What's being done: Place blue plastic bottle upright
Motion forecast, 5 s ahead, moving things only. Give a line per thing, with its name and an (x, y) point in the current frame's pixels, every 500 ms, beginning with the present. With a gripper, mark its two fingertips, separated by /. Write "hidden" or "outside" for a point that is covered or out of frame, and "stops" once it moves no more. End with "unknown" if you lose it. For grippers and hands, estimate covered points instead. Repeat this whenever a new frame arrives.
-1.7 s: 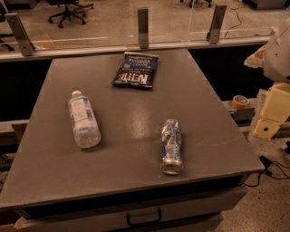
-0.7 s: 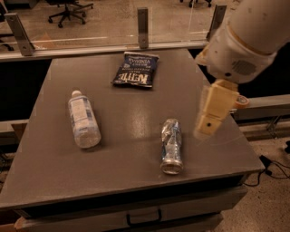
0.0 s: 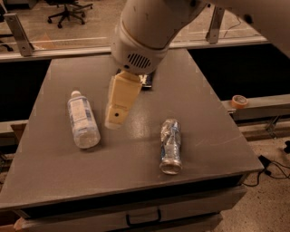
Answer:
clear plastic bottle with blue and white label: (84, 121) (84, 121) (84, 121) (84, 121) (84, 121) (84, 121) (84, 121) (84, 120) (85, 119) (85, 107) (88, 92)
robot gripper with yellow fingers: (112, 127)/(110, 115) (108, 126)/(107, 113) (88, 116)/(92, 104) (68, 107)/(86, 95) (57, 110)/(92, 90) (50, 117)/(104, 89) (46, 117)/(109, 94) (50, 116)/(106, 100) (67, 116)/(97, 106) (67, 103)/(93, 92) (68, 87)/(90, 77)

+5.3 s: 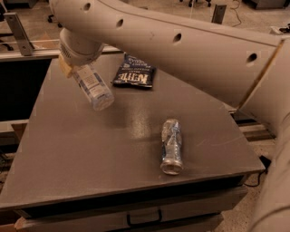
clear plastic bottle with blue and white label: (90, 82) (103, 70) (127, 46) (143, 34) (144, 29) (143, 46) (156, 56) (160, 54) (158, 55) (166, 51) (174, 54)
robot gripper with yellow fingers: (68, 77)/(88, 67) (80, 62)/(99, 52) (102, 35)/(119, 25) (116, 19)/(131, 11) (116, 12)/(130, 5) (121, 29)/(133, 21) (143, 42)/(148, 36) (147, 41)/(152, 34) (145, 44)/(151, 34) (155, 44)/(162, 31) (165, 48)/(173, 34)

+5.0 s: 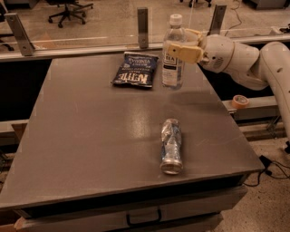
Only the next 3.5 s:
clear plastic bottle with blue and white label: (174, 54) (175, 62) (174, 68) (177, 73) (179, 75) (179, 75) (178, 75) (182, 76)
robot gripper with yellow fingers: (165, 48)/(173, 34) (166, 56)/(174, 41) (165, 62)/(172, 47) (170, 70)/(175, 51) (179, 79)/(180, 48) (190, 84)/(189, 39) (203, 77)/(203, 29) (222, 63)/(233, 9)

